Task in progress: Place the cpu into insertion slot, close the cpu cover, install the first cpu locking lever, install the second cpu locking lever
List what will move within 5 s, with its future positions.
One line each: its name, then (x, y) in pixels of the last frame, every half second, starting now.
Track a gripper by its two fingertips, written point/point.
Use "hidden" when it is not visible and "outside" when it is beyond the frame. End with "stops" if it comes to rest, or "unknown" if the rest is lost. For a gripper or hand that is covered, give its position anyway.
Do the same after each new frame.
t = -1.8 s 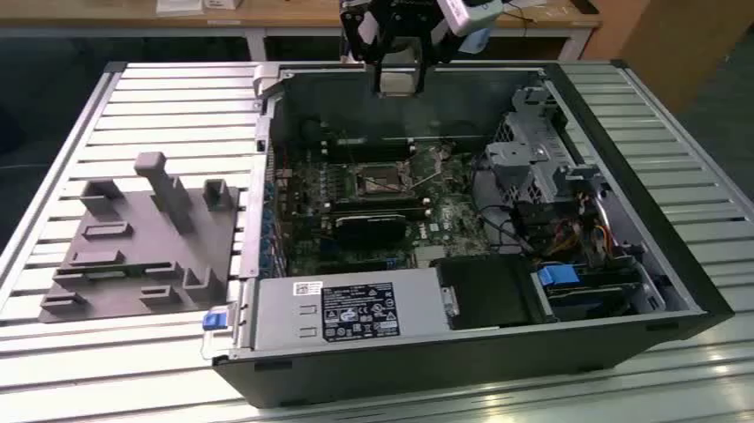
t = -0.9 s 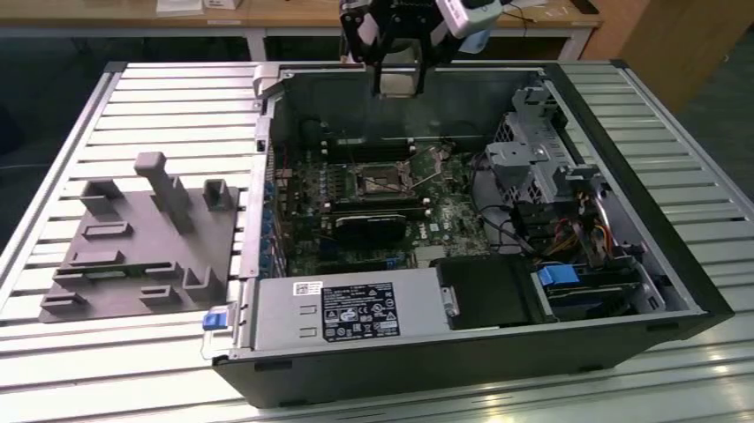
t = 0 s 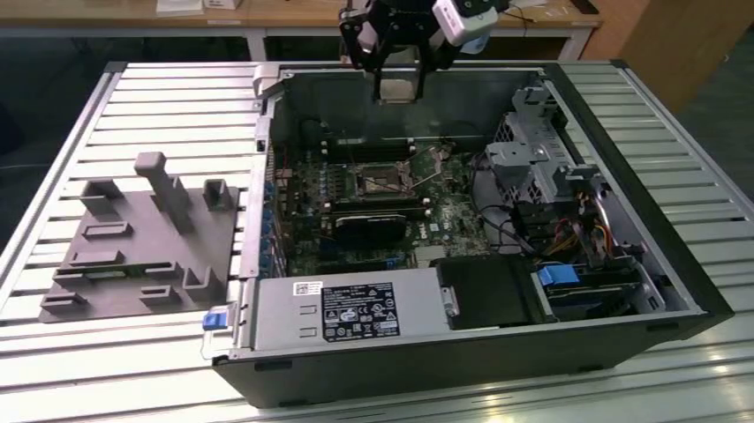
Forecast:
square silver CPU: (397, 90) (397, 93) (397, 96) (399, 99) (399, 101) (400, 103) (401, 106) (401, 109) (401, 112) stops
gripper: (416, 94)/(380, 94) (416, 97)/(380, 97) (416, 100)/(381, 100) (418, 102)/(383, 103) (419, 104)/(384, 105) (419, 106)/(384, 106) (420, 109)/(385, 108) (420, 114)/(386, 110) (421, 118)/(387, 113) (421, 122)/(388, 115) (420, 126)/(389, 117)

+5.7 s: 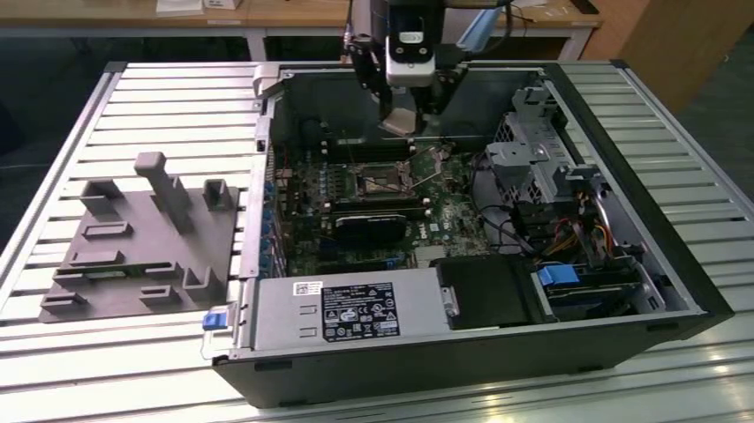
square silver CPU: (401, 122) (400, 125) (400, 127) (400, 130) (399, 133) (399, 136) (398, 139) (397, 142) (397, 144) stops
gripper: (420, 131)/(390, 119) (420, 134)/(391, 120) (419, 137)/(393, 122) (418, 140)/(394, 123) (417, 143)/(395, 125) (415, 146)/(396, 128) (414, 150)/(397, 130) (412, 154)/(398, 133) (410, 157)/(399, 136) (408, 160)/(400, 139) (405, 163)/(399, 141)

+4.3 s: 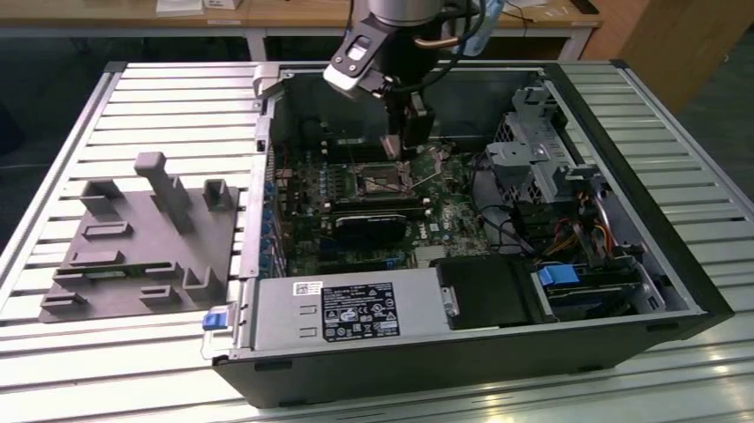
square silver CPU: (397, 146) (396, 148) (395, 151) (394, 154) (393, 158) (393, 161) (392, 165) stops
gripper: (409, 159)/(399, 137) (406, 162)/(400, 140) (404, 165)/(398, 143) (402, 168)/(396, 147) (400, 172)/(395, 150) (399, 175)/(394, 154) (398, 178)/(393, 157) stops

